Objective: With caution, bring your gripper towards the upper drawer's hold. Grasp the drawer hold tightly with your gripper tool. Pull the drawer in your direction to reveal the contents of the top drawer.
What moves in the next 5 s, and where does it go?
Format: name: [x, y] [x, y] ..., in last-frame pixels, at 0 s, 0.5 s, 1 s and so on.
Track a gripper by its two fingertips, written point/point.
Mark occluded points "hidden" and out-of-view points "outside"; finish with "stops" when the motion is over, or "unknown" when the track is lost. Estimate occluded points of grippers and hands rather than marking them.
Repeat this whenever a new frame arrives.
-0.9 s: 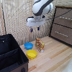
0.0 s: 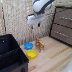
gripper: [39, 26]/[33, 28] [39, 23]/[33, 26] [39, 23]/[34, 26] [40, 21]/[35, 25] [42, 18]/[37, 23] [46, 18]/[41, 23] [47, 18]/[44, 25] [50, 18]/[48, 25] [56, 17]/[54, 24] [61, 16]/[59, 23] [67, 15]/[65, 22]

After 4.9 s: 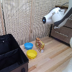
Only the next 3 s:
brown fabric drawer: [66, 17] [66, 17] [66, 17] [66, 18] [64, 19] [61, 21] [60, 22]
gripper: [66, 15]/[64, 22] [71, 14]/[70, 21] [71, 17]/[71, 20] [71, 18]/[71, 19] [66, 20]/[66, 21] [60, 22]/[60, 23] [57, 23]/[57, 24]

